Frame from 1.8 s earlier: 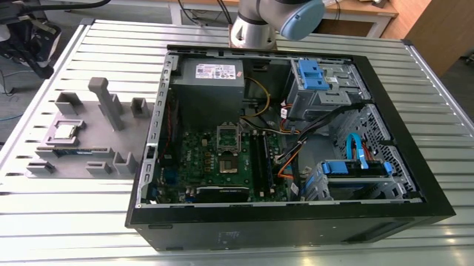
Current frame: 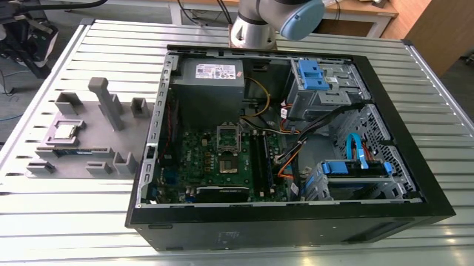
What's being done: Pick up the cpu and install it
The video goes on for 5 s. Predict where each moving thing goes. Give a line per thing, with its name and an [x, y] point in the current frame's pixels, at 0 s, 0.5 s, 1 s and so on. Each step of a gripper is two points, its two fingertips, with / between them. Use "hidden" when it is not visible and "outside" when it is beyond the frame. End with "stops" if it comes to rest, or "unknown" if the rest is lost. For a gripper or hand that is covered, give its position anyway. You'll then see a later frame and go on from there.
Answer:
gripper: [49, 83]/[49, 83] [49, 83]/[48, 83] [48, 83]/[48, 83] [48, 83]/[48, 83] [47, 84]/[46, 84] [47, 87]/[47, 87] [49, 90]/[49, 90] [52, 94]/[51, 94] [53, 96]/[53, 96] [54, 100]/[54, 100] [54, 102]/[54, 102]

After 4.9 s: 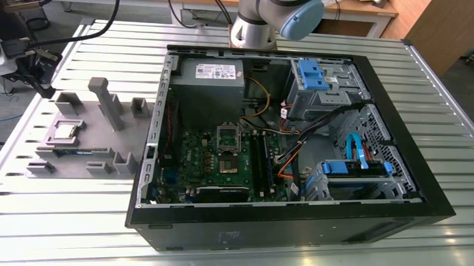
gripper: [54, 102]/[54, 102] [54, 104]/[54, 104] [54, 107]/[53, 107] [54, 109]/[53, 109] [54, 112]/[54, 112] [55, 114]/[55, 114] [55, 115]/[55, 115] stops

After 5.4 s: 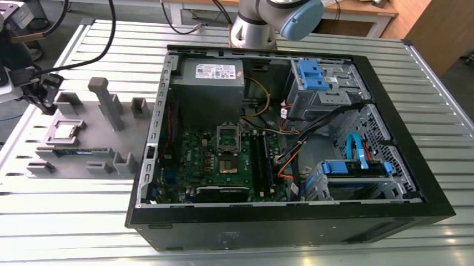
gripper: [57, 119]/[56, 119] [58, 120]/[57, 120] [59, 123]/[59, 123] [61, 126]/[60, 126] [62, 129]/[62, 129] [64, 131]/[64, 131] [66, 133]/[65, 133] stops

